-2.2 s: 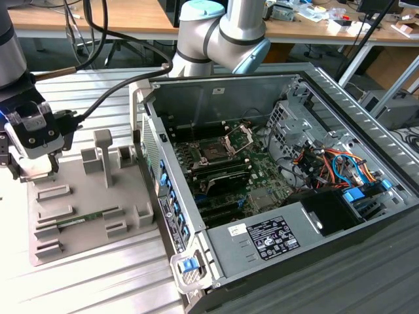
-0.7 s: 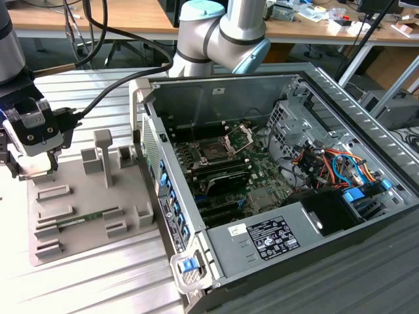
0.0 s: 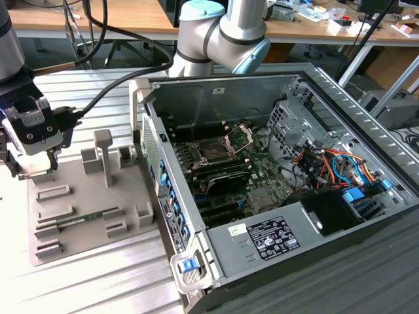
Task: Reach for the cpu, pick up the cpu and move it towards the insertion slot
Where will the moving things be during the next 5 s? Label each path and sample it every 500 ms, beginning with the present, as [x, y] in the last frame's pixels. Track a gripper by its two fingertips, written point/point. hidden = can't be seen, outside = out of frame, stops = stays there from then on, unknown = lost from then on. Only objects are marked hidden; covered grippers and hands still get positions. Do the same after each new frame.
silver cpu: [34, 164] [34, 163] [33, 162] [33, 162] [33, 161] [32, 160] [32, 160] [32, 159] stops

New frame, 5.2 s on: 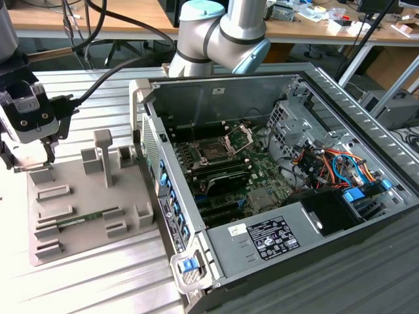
silver cpu: [30, 156] [29, 156] [29, 155] [29, 154] [28, 153] [28, 152] [27, 151] stops
gripper: [49, 157]/[14, 164] [48, 156]/[14, 163] [48, 156]/[14, 163] [48, 155]/[13, 162] [47, 154]/[12, 161] [47, 153]/[12, 160] [47, 152]/[12, 159] stops

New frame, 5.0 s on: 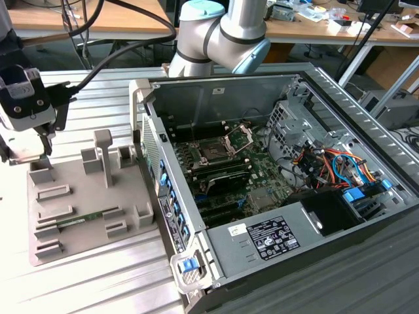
silver cpu: [26, 148] [26, 148] [25, 146] [24, 145] [24, 145] [23, 144] [23, 143] [23, 143] stops

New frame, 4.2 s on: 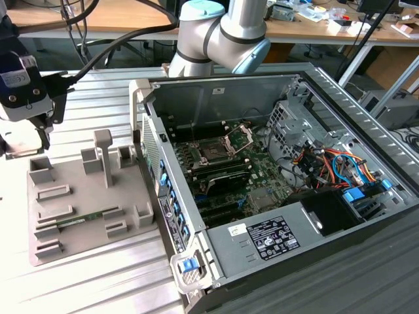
silver cpu: [22, 142] [22, 141] [21, 140] [20, 139] [20, 138] [19, 137] [19, 137] stops
gripper: [43, 144]/[7, 151] [43, 143]/[6, 150] [43, 143]/[6, 150] [42, 141]/[5, 148] [42, 140]/[4, 147] [42, 140]/[4, 146] [41, 139]/[4, 146] stops

